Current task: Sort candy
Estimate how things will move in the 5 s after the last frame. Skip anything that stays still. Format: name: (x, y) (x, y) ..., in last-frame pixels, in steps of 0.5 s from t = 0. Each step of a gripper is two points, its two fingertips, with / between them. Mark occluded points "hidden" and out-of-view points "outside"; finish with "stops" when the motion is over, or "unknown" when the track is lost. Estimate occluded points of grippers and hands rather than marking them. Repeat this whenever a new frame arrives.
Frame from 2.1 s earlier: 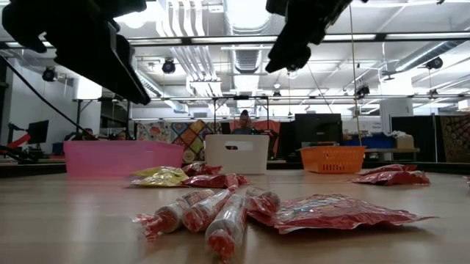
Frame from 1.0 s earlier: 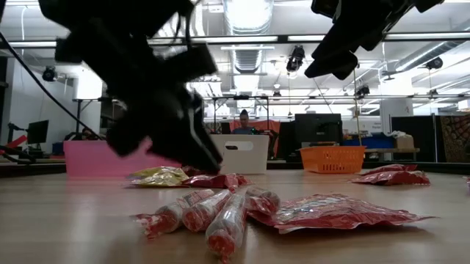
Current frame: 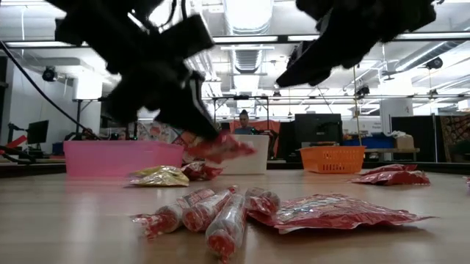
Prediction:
red Skittles packet: (220, 149) (233, 108) (241, 98) (251, 89) (304, 108) (333, 139) (333, 157) (333, 162) stops
robot's left gripper: (220, 135)/(220, 135) (234, 92)/(234, 92) (246, 78)/(246, 78) (237, 82)/(238, 82) (204, 52)/(205, 49) (200, 44)/(201, 41) (200, 45)/(201, 42) (199, 47)/(200, 45) (195, 52)/(196, 50) (195, 53)/(196, 50) (192, 56)/(192, 54)
robot's right gripper: (286, 78)/(276, 87) (267, 105)/(262, 105) (260, 96)/(256, 95) (260, 89)/(260, 89) (313, 102)/(313, 101) (336, 135)/(337, 135) (329, 146)/(336, 144) (309, 122)/(315, 124) (327, 140)/(331, 140) (310, 135)/(313, 135) (333, 146)/(336, 145)

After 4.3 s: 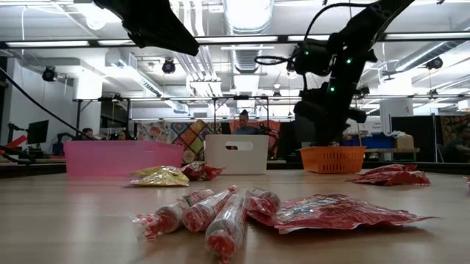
robot's left gripper: (195, 52)/(196, 50) (192, 56)/(193, 54) (191, 57)/(192, 54) (158, 67)/(157, 62) outside outside outside outside outside outside outside
robot's right gripper: (318, 148)/(321, 148) (329, 135)/(332, 135) (327, 160)/(328, 159) (319, 128)/(320, 128) (311, 98)/(312, 98) (310, 99)/(312, 100) (310, 99)/(312, 100) (310, 99)/(312, 100) (298, 93)/(299, 94) outside outside

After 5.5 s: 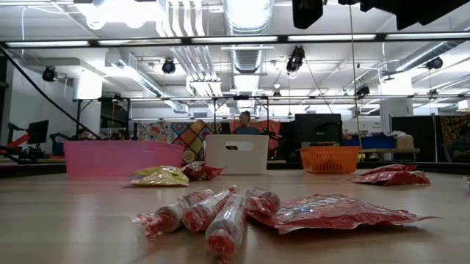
yellow candy packet: hidden hidden hidden (254, 3) (239, 11) (217, 16) (172, 57) (141, 104) (145, 125) hidden hidden
robot's left gripper: outside outside outside (234, 2)/outside (224, 15)/(224, 15) (205, 20)/(205, 20) (155, 57)/(155, 57) (127, 103)/(127, 103) (131, 128)/(131, 128) (134, 149)/(135, 148) (131, 140)/(136, 138)
robot's right gripper: outside outside outside outside outside outside/(235, 11) (235, 17)/(236, 37) (236, 23)/(237, 43) (237, 27)/(238, 47) (237, 28)/(239, 48) (237, 35)/(239, 54)

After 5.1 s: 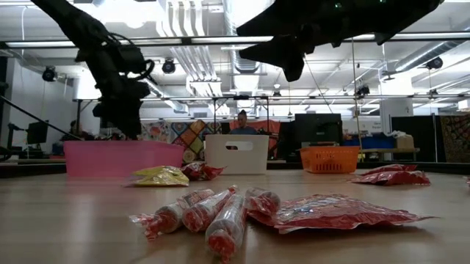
red Skittles packet: (392, 178) (392, 178) (392, 178) (392, 178) (392, 178) (384, 178) (362, 177) (334, 144) (328, 138) (323, 138) (325, 158)
robot's left gripper: (130, 135)/(137, 133) (127, 107)/(135, 102) (150, 56)/(151, 40) (147, 33)/(144, 13) (150, 29)/(146, 10) (156, 18)/(154, 3) (157, 20)/(156, 6) (156, 24)/(156, 10) (156, 26)/(156, 12) (156, 27)/(156, 12) (154, 35)/(156, 18)
robot's right gripper: (237, 35)/(239, 54) (237, 36)/(239, 55) (239, 29)/(239, 53) (330, 89)/(334, 104) (404, 141)/(414, 142) (385, 177)/(398, 176) (366, 181)/(367, 181) (340, 145)/(340, 145) (304, 103)/(304, 103) (322, 135)/(324, 135) (305, 123)/(314, 124)

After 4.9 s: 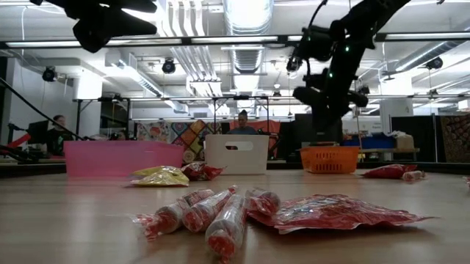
robot's left gripper: (155, 29)/(156, 13) (162, 66)/(165, 51) (172, 68)/(176, 52) (172, 65)/(176, 48) (162, 84)/(163, 71) (162, 85)/(163, 72) (164, 82)/(165, 69) (169, 77)/(172, 69) (185, 68)/(187, 65) (196, 49)/(196, 45) (197, 50)/(197, 45)
robot's right gripper: (314, 129)/(323, 129) (264, 89)/(270, 95) (260, 74)/(263, 80) (259, 74)/(263, 80) (263, 79)/(267, 86) (262, 76)/(266, 84) (266, 59)/(266, 71) (328, 123)/(332, 131) (425, 155)/(422, 154) (423, 158)/(413, 155) (438, 185)/(426, 179)

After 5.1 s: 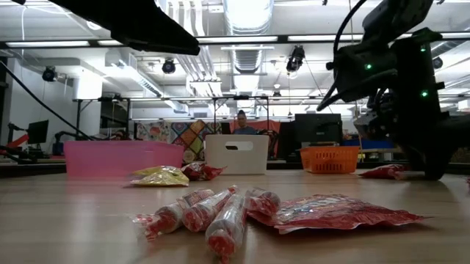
wrapped candy roll: (415, 175) (404, 175) (356, 130) (241, 66) hidden hidden hidden hidden hidden hidden hidden
robot's left gripper: (197, 51)/(197, 47) (197, 52)/(197, 47) (196, 53)/(197, 48) (176, 67)/(176, 62) (157, 85)/(156, 80) (145, 95)/(145, 88) (147, 93)/(149, 85) (148, 92)/(150, 83) (149, 90)/(151, 82) stops
robot's right gripper: (440, 189)/(428, 184) (417, 175)/(417, 174) (364, 131)/(364, 131) (245, 75)/(245, 75) (238, 125)/(238, 125) (241, 143)/(241, 143) (245, 143)/(246, 142) (246, 144)/(246, 143) (234, 138)/(235, 137) stops

